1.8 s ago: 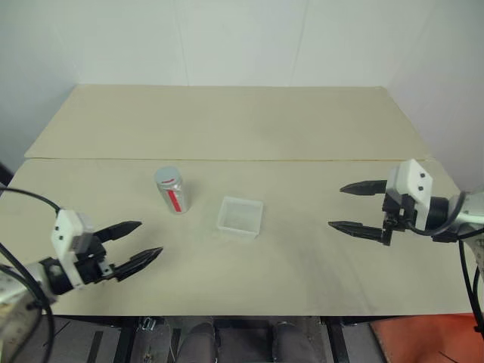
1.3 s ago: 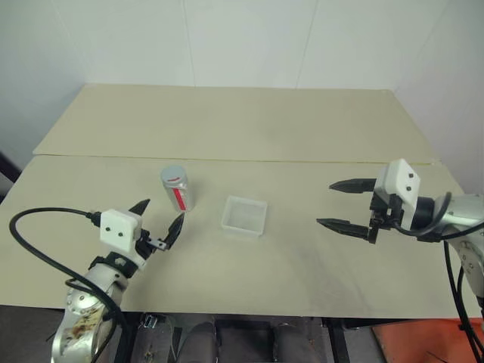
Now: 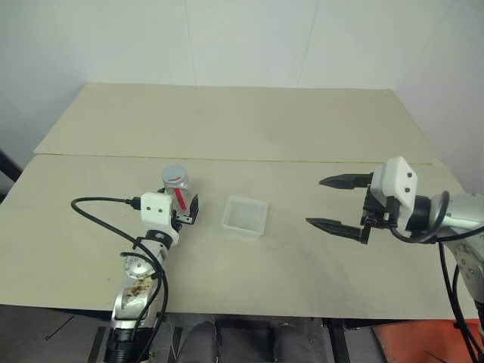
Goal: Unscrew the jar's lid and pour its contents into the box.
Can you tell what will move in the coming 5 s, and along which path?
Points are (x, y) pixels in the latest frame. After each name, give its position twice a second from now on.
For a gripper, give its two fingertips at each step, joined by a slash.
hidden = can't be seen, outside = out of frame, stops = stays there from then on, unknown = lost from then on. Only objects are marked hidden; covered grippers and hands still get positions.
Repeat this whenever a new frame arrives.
silver jar with red stripe: (179, 191) (181, 190) (182, 190) (194, 188) (213, 184) (227, 181) (229, 180) (229, 180) (231, 187) (233, 196) (234, 201)
grey jar lid: (174, 175) (176, 174) (178, 174) (190, 171) (209, 165) (225, 162) (228, 162) (228, 162) (230, 169) (233, 177) (233, 180)
left gripper: (166, 188)/(197, 194) (168, 183)/(201, 188) (171, 182)/(199, 186) (189, 181)/(208, 189) (214, 178)/(226, 193) (231, 174)/(240, 194) (233, 173)/(242, 194) (233, 172)/(242, 194) (236, 178)/(243, 202) (239, 185)/(245, 212) (240, 188)/(243, 219)
right gripper: (318, 182)/(306, 219) (316, 181)/(304, 219) (315, 181)/(303, 220) (294, 169)/(281, 208) (261, 149)/(246, 187) (232, 139)/(216, 175) (224, 144)/(208, 176) (221, 148)/(206, 172) (219, 156)/(212, 181) (216, 165)/(219, 194) (207, 175)/(220, 219)

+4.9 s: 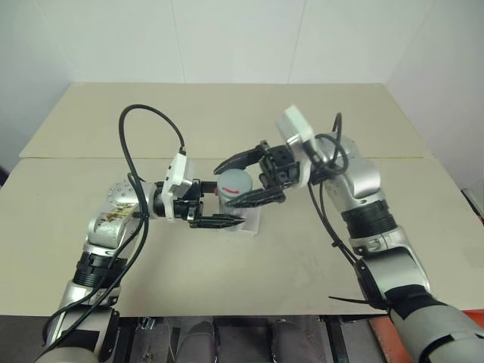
silver jar with red stripe: (235, 203) (229, 191) (222, 179) (218, 169) (220, 169) (219, 169) (222, 180) (227, 200) (224, 191) (219, 171) (217, 162)
grey jar lid: (234, 184) (228, 171) (221, 161) (217, 152) (218, 151) (217, 151) (220, 163) (227, 180) (224, 173) (217, 154) (215, 147)
left gripper: (242, 191)/(246, 220) (234, 180)/(240, 206) (225, 170)/(236, 191) (220, 162)/(233, 180) (221, 161)/(234, 180) (220, 162)/(234, 180) (225, 171)/(235, 194) (233, 187)/(240, 217) (228, 180)/(237, 208) (218, 163)/(232, 184) (214, 155)/(230, 172)
right gripper: (214, 172)/(225, 204) (214, 160)/(215, 199) (222, 142)/(209, 176) (223, 131)/(200, 159) (221, 133)/(198, 158) (218, 137)/(197, 159) (212, 150)/(203, 174) (208, 168)/(214, 199) (214, 161)/(215, 193) (226, 142)/(214, 173) (230, 131)/(207, 157)

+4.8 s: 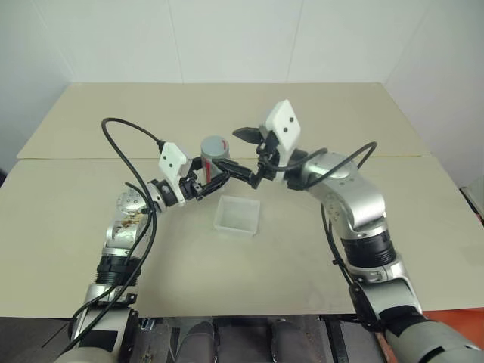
silver jar with red stripe: (216, 163) (218, 161) (217, 161) (216, 177) (217, 183) (218, 185) (209, 160) (211, 152) stops
grey jar lid: (215, 147) (216, 146) (214, 145) (213, 159) (214, 164) (215, 166) (206, 141) (209, 133) (214, 132) stops
left gripper: (213, 155)/(230, 173) (214, 154)/(231, 171) (213, 154)/(231, 171) (219, 168)/(232, 191) (221, 173)/(232, 198) (222, 175)/(233, 201) (209, 152)/(224, 170) (210, 145)/(228, 159) stops
right gripper: (232, 132)/(212, 160) (226, 129)/(200, 152) (218, 131)/(198, 149) (209, 143)/(201, 167) (211, 147)/(208, 178) (215, 149)/(215, 185) (237, 126)/(221, 156) (233, 114)/(208, 139) (223, 111)/(196, 133) (222, 112)/(196, 134) (225, 113)/(199, 136)

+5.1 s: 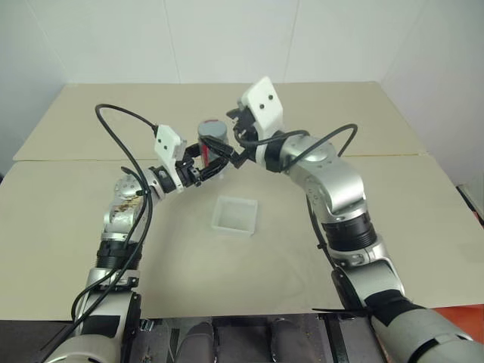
right gripper: (225, 113)/(200, 137) (228, 114)/(203, 138) (241, 117)/(216, 140) (250, 116)/(224, 139) (219, 107)/(192, 134) (221, 110)/(193, 133) (226, 111)/(198, 134) (240, 113)/(213, 137) (252, 116)/(225, 140) (234, 110)/(209, 136) (224, 113)/(200, 138)

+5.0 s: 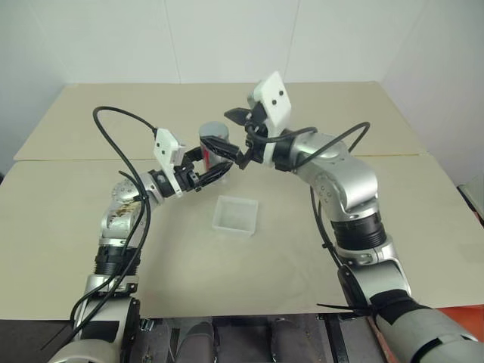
silver jar with red stripe: (216, 153) (216, 153) (216, 153) (215, 155) (214, 161) (219, 180) (210, 171) (210, 171) (208, 171) (204, 167) (217, 150)
grey jar lid: (214, 132) (214, 132) (213, 132) (213, 135) (210, 136) (225, 122) (284, 151) (298, 179) (307, 195) (310, 196) (316, 197)
left gripper: (215, 147)/(233, 162) (216, 147)/(234, 162) (216, 147)/(234, 162) (215, 150)/(233, 164) (215, 154)/(231, 170) (223, 174)/(234, 192) (213, 164)/(226, 183) (212, 164)/(226, 183) (210, 163)/(224, 183) (208, 157)/(219, 179) (223, 135)/(231, 160)
right gripper: (224, 113)/(200, 138) (221, 113)/(197, 137) (213, 118)/(197, 136) (212, 120)/(196, 139) (208, 121)/(194, 142) (224, 105)/(208, 126) (285, 138)/(268, 153) (303, 168)/(285, 178) (316, 185)/(296, 194) (318, 180)/(297, 201) (301, 182)/(289, 214)

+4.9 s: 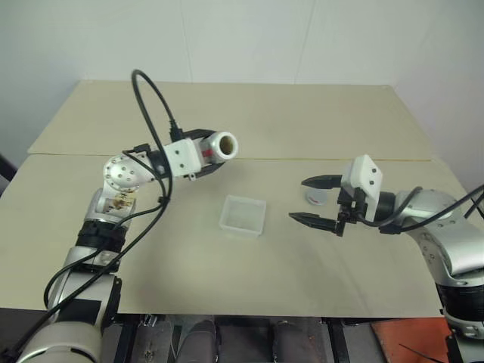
silver jar with red stripe: (214, 149) (229, 156) (244, 164) (243, 172) (225, 131) (221, 121) (239, 167) (258, 174) (246, 159) (226, 150) (210, 163)
left gripper: (219, 133)/(228, 159) (236, 144)/(244, 162) (252, 156)/(261, 166) (251, 165)/(261, 173) (226, 126)/(242, 138) (220, 110)/(236, 134) (246, 158)/(256, 169) (266, 169)/(276, 175) (253, 147)/(254, 164) (228, 140)/(237, 160) (208, 157)/(226, 170)
right gripper: (301, 182)/(288, 214) (301, 181)/(291, 215) (302, 181)/(293, 216) (302, 180)/(295, 217) (303, 180)/(295, 217) (304, 180)/(296, 216) (303, 179)/(296, 215) (301, 177)/(293, 214) (302, 174)/(293, 209) (303, 171)/(295, 204) (304, 171)/(296, 204)

